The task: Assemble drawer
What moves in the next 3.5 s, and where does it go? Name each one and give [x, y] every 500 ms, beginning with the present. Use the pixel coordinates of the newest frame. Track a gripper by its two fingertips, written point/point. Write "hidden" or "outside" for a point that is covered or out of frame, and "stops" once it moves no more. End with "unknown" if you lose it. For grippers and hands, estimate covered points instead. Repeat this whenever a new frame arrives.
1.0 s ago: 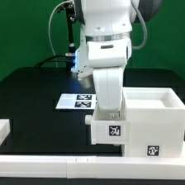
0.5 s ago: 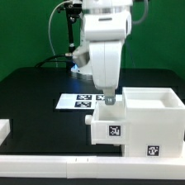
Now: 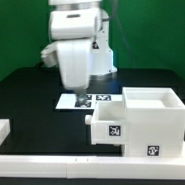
white drawer tray with knob: [119, 123] [128, 122] [137, 122] [143, 121] [143, 122] [146, 122] [150, 121] [148, 121]
gripper: [78, 104]/[80, 92] [77, 125]/[79, 110] [111, 109]/[112, 99] [116, 107]/[117, 96] [101, 114]/[104, 101] [112, 125]/[113, 111] [114, 128]/[115, 114] [100, 128]/[103, 114]

